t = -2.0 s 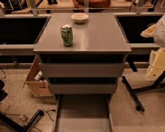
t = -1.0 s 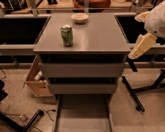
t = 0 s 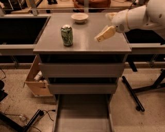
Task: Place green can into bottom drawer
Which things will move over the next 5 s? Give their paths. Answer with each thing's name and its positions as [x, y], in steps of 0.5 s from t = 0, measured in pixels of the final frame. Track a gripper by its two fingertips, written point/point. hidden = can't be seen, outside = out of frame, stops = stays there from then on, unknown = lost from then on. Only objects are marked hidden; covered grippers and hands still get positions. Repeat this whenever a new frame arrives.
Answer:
green soda can: [67, 35] [67, 35] [67, 35] [67, 35] [67, 35] [67, 35] [66, 36] [66, 35] [69, 33] [79, 49] [88, 65]
robot gripper: [95, 39]/[106, 15] [92, 42]/[102, 18] [82, 46]/[93, 23] [72, 44]/[82, 23] [63, 43]/[75, 23] [60, 39]/[70, 26] [60, 35]/[68, 28] [61, 34]/[68, 27] [63, 33]/[70, 25] [72, 50]/[80, 40] [80, 66]/[89, 56]

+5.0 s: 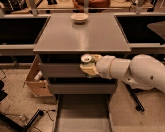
green soda can: [88, 65] [90, 76] [92, 87] [93, 95] [93, 96] [91, 99] [89, 103] [88, 107] [87, 110] [87, 111] [86, 111]
robot gripper: [80, 66]/[89, 56] [83, 77]/[91, 68] [85, 89]/[93, 80] [87, 96]/[94, 88] [87, 97]/[94, 88] [86, 100]/[92, 92] [85, 105]/[91, 97] [84, 109]/[89, 102] [82, 111]/[88, 105] stops

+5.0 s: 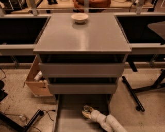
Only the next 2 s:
green soda can: [86, 111] [86, 112] [85, 113] [86, 115] [86, 115]
robot gripper: [82, 112]/[87, 106] [82, 112]/[87, 106] [81, 114]/[87, 106] [80, 118]/[90, 103] [82, 119]/[92, 101]

